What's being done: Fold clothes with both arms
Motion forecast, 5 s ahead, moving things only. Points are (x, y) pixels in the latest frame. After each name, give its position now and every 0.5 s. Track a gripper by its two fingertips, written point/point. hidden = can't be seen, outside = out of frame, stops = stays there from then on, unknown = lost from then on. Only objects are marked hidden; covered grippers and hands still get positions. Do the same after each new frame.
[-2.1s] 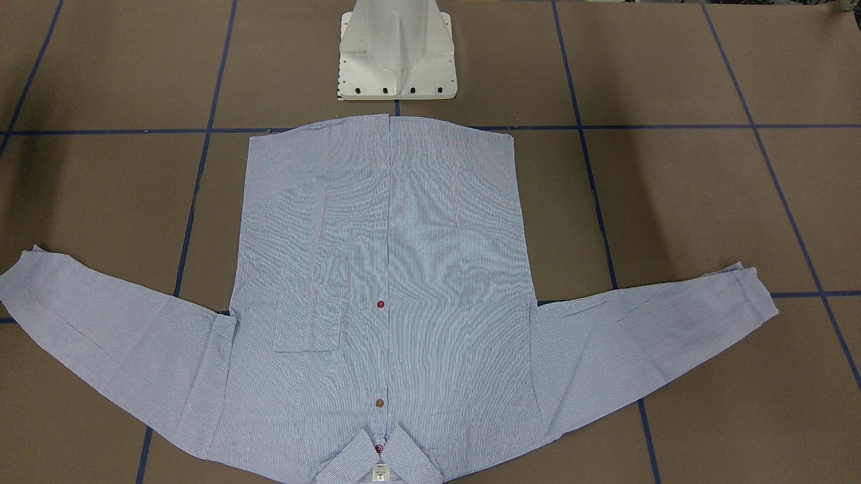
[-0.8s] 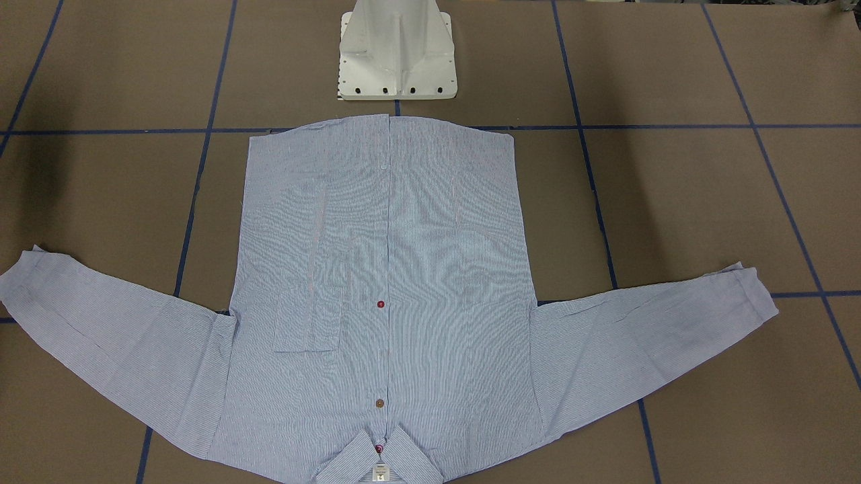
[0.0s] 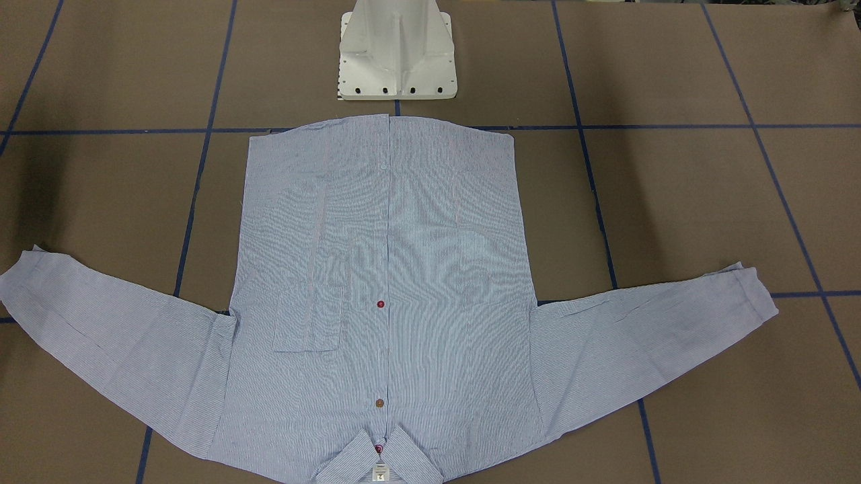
light blue striped shirt: (383, 320) (383, 320) (383, 320) (383, 320) (383, 320) (383, 320) (384, 320) (386, 320) (393, 320) (402, 319) (414, 316)
robot's right gripper: outside (49, 264)/(8, 256) (55, 263)/(23, 249) (52, 263)/(23, 246) (55, 264)/(27, 248) (53, 262)/(34, 251) (48, 258)/(47, 257) (68, 261)/(66, 260) (166, 287)/(164, 286) (300, 292)/(298, 292) (396, 297)/(393, 296)

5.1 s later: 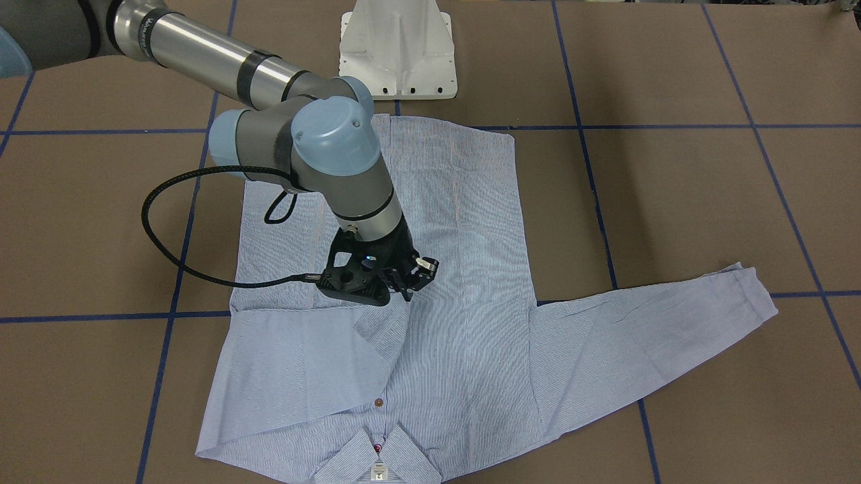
robot's left gripper: outside outside outside outside outside/(833, 204) (830, 262)/(791, 258) (777, 268)/(745, 268) (767, 270)/(740, 271) (758, 274)/(735, 275) (750, 279)/(738, 279) (726, 288)/(726, 288)
robot's right gripper: (408, 298)/(405, 298) (440, 297)/(437, 297) (452, 294)/(443, 293) (502, 295)/(451, 287) (485, 289)/(433, 281) (450, 288)/(401, 280) (431, 288)/(382, 280) (424, 284)/(375, 277) stops

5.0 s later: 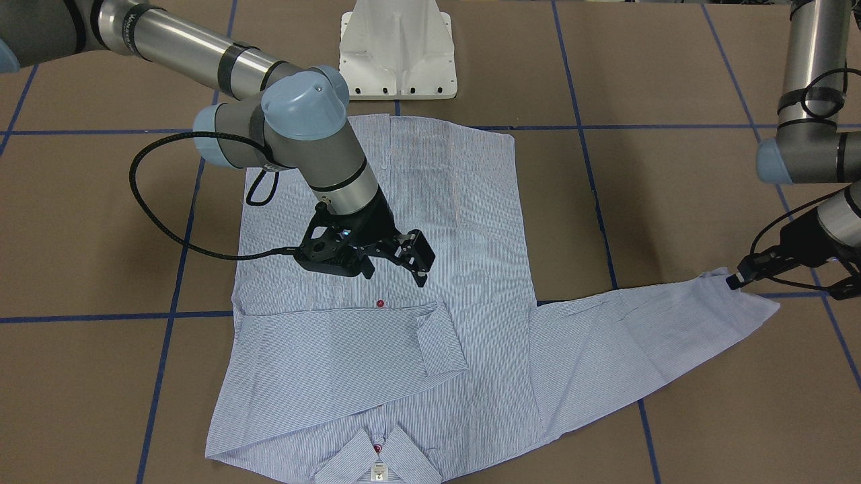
light blue striped shirt: (418, 316) (415, 316) (403, 312) (390, 308) (378, 304) stops
robot's left gripper: (729, 286)/(729, 286) (660, 302)/(660, 302) (491, 287)/(491, 288) (348, 270)/(347, 270) (323, 256)/(322, 256) (324, 240)/(304, 244) (386, 189)/(343, 189) (467, 189)/(426, 181) (484, 179)/(443, 165) (487, 175)/(447, 159) (490, 173)/(450, 156)
robot's right gripper: (422, 285)/(373, 278) (351, 290)/(304, 282) (215, 294)/(169, 288) (155, 292)/(109, 286) (154, 292)/(108, 286) (155, 290)/(109, 285) (217, 270)/(173, 263) (286, 214)/(252, 202) (288, 160)/(261, 146) (271, 147)/(246, 133) (269, 151)/(246, 138)

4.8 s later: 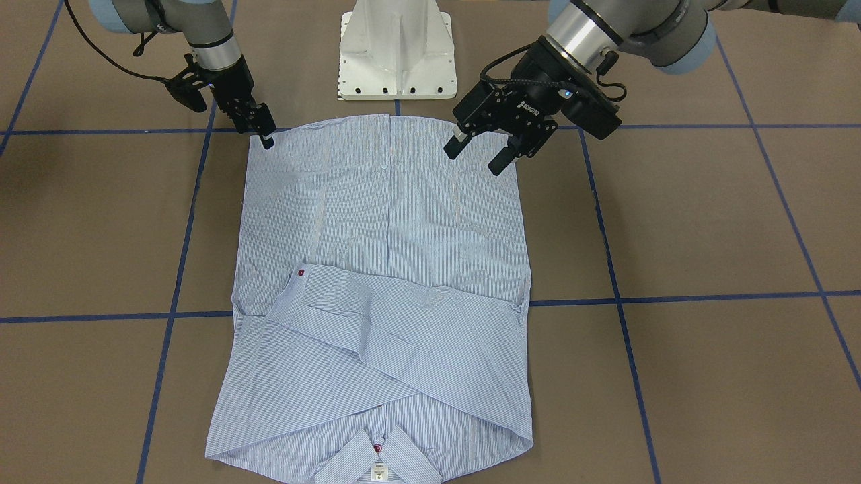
robot's left gripper: (490, 174)/(449, 157) (492, 171)/(451, 154) (495, 168)/(454, 151) (516, 170)/(479, 160) (548, 143)/(516, 142) (535, 136)/(506, 140) (521, 140)/(495, 145) (522, 142)/(497, 148) (521, 142)/(497, 147) (517, 141)/(497, 145) (507, 142)/(506, 142)
robot's right gripper: (270, 149)/(246, 135) (266, 153)/(248, 142) (261, 147)/(258, 146) (263, 137)/(263, 137) (265, 130)/(265, 129) stops

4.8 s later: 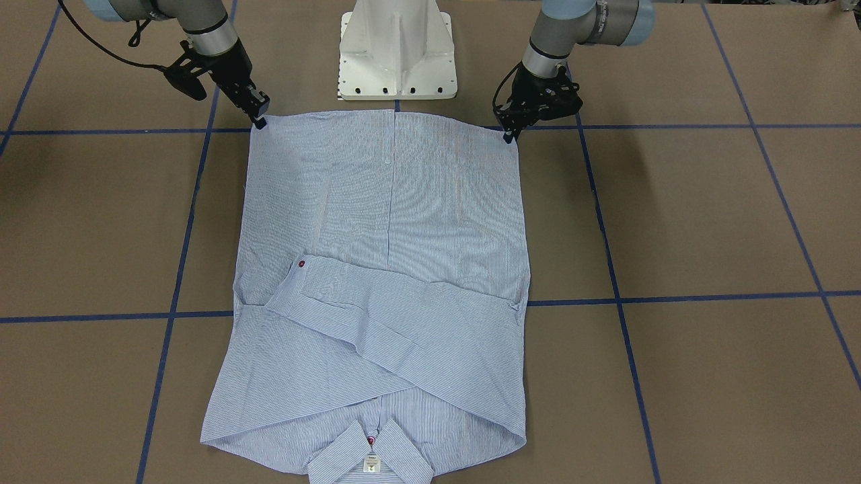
light blue striped shirt: (377, 298) (381, 287) (385, 275) (386, 284) (387, 300) (387, 316) (387, 328) (387, 335) stops
robot's left gripper: (510, 142)/(503, 144) (506, 130)/(505, 130) (490, 92)/(490, 92) (487, 76)/(487, 76) (507, 124)/(507, 124) (529, 206)/(529, 207) (552, 266)/(551, 266) (559, 330)/(558, 330) (556, 360)/(555, 361) (560, 379)/(557, 381) (573, 379)/(562, 386)
robot's right gripper: (263, 129)/(262, 129) (262, 129)/(262, 129) (252, 122)/(252, 122) (254, 124)/(253, 124) (256, 175)/(256, 175) (226, 234)/(225, 233) (202, 306)/(202, 305) (211, 364)/(211, 364) (216, 384)/(216, 383) (226, 396)/(224, 395) (244, 405)/(220, 385)

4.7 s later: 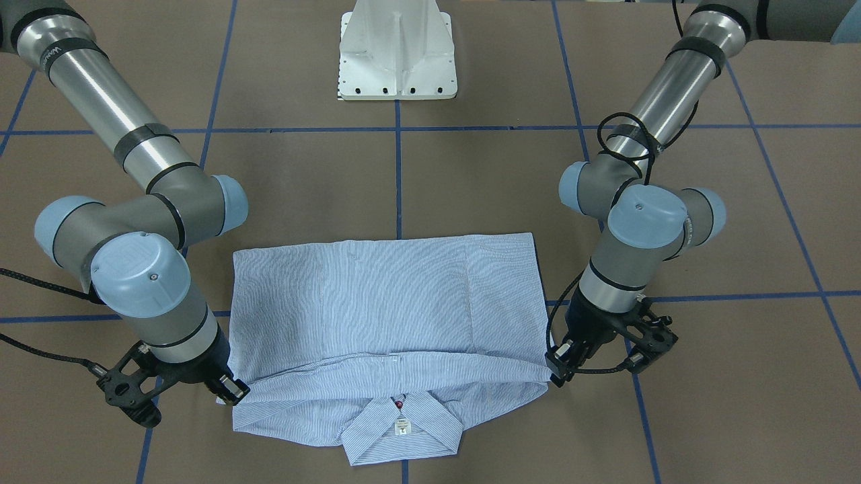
light blue striped shirt: (387, 339) (387, 339) (387, 339) (387, 339) (387, 339) (387, 339) (387, 339) (389, 338) (379, 308) (346, 229) (333, 192)
robot's left gripper: (563, 380)/(557, 384) (580, 371)/(570, 378) (592, 356)/(581, 363) (594, 356)/(583, 362) (598, 354)/(588, 360) (598, 353)/(588, 360) (598, 353)/(588, 360) (600, 353)/(590, 360) (597, 350)/(587, 356) (592, 341)/(582, 346) (578, 321)/(567, 326)
robot's right gripper: (232, 400)/(225, 394) (242, 395)/(214, 370) (251, 317)/(225, 295) (258, 270)/(234, 249) (266, 262)/(246, 241) (260, 265)/(242, 245) (257, 262)/(248, 253) (256, 254)/(256, 254) (261, 180)/(261, 180) (287, 87)/(286, 87) (295, 50)/(287, 47)

